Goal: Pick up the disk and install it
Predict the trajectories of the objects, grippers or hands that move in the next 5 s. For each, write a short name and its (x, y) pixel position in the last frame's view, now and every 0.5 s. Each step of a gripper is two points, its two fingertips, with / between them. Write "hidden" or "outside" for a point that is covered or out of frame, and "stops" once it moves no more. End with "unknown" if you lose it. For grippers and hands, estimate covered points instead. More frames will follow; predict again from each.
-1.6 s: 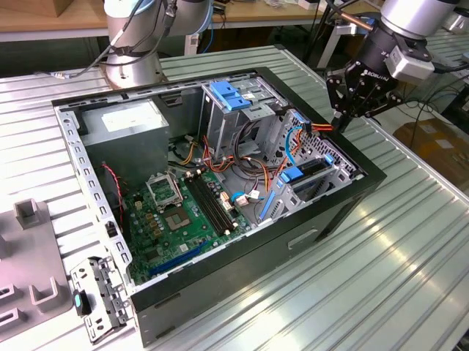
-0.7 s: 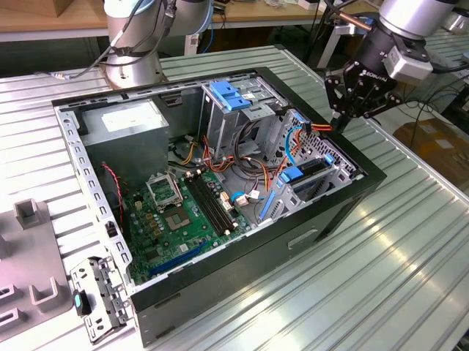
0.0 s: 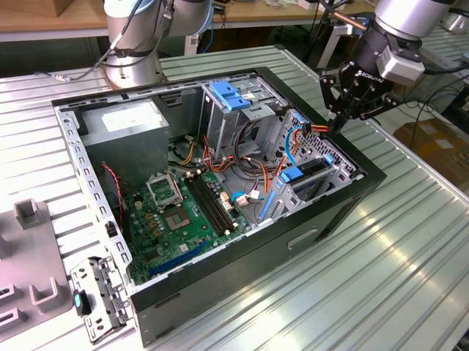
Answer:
gripper: (330, 129)/(334, 130) (330, 129)/(334, 130) (329, 129)/(332, 131) (329, 130)/(332, 131) (327, 130)/(331, 132) (326, 130)/(330, 132) (323, 132)/(327, 134) (321, 133)/(325, 135) (318, 134)/(322, 136) stops

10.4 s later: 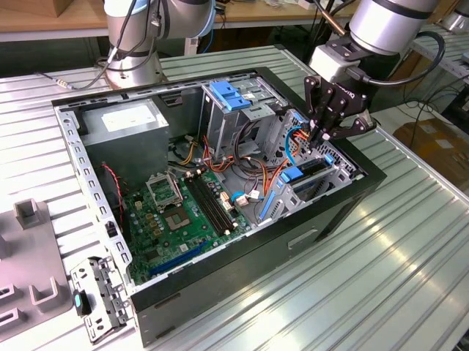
gripper: (313, 141)/(316, 144) (313, 142)/(316, 144) (314, 143)/(317, 146) (315, 145)/(317, 147) (316, 148)/(318, 151) (316, 150)/(318, 153) (316, 151)/(318, 154) (316, 153)/(319, 156) stops

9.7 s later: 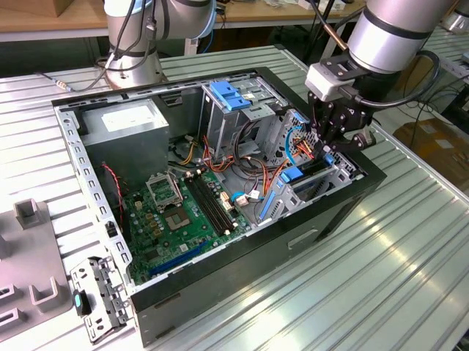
gripper: (318, 154)/(318, 155) (318, 153)/(318, 153) (323, 144)/(323, 144) (326, 138)/(326, 138) (325, 137)/(326, 137) (324, 134)/(324, 134) (321, 134)/(321, 134) (317, 133)/(317, 133) (313, 129)/(313, 129) (307, 124)/(308, 124) (300, 117)/(300, 117)

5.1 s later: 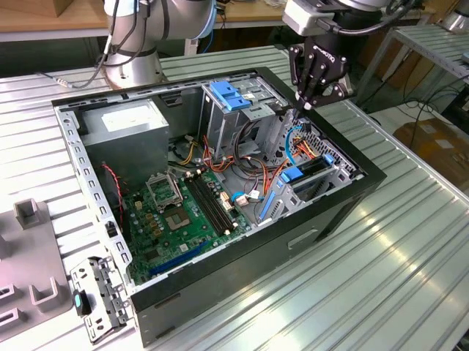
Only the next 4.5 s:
gripper: (298, 115)/(298, 116) (299, 117)/(299, 118) (306, 122)/(306, 122) (309, 124)/(310, 125) (305, 121)/(311, 125) (306, 120)/(312, 124) (306, 120)/(312, 123) (303, 125)/(309, 128) (302, 130)/(308, 133) (305, 135)/(308, 137)

